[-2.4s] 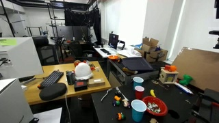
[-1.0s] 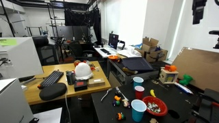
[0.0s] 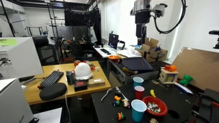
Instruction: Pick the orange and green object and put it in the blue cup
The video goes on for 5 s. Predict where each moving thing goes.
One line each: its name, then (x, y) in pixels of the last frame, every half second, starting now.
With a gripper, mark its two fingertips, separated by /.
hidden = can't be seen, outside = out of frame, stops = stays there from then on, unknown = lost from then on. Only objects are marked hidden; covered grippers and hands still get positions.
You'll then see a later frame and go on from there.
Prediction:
orange and green toy: (120, 117) (120, 117) (120, 117) (120, 117) (120, 117) (120, 117) (120, 117) (120, 116) (120, 116) (119, 115) (120, 105)
gripper: (143, 44)/(140, 45) (131, 55)/(129, 59) (126, 66)/(126, 72) (122, 78)/(123, 84) (118, 86)/(117, 92) (117, 98)/(116, 105) (117, 107)/(116, 114) (118, 111)/(118, 119) (119, 113)/(119, 121) (118, 115)/(118, 120) (114, 107)/(114, 111)

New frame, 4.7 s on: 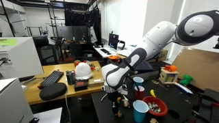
orange and green toy: (119, 115) (120, 97) (122, 80) (128, 71) (135, 70) (138, 73) (139, 73) hidden hidden hidden hidden
gripper: (117, 113)/(117, 118) (113, 98)/(112, 102) (120, 79)/(118, 81) (130, 68)/(128, 69) (136, 69)/(133, 71) (140, 73)/(136, 74) (139, 72)/(136, 74) (139, 69)/(133, 72) (133, 64)/(128, 67) (133, 61)/(128, 63) (139, 55)/(135, 57)

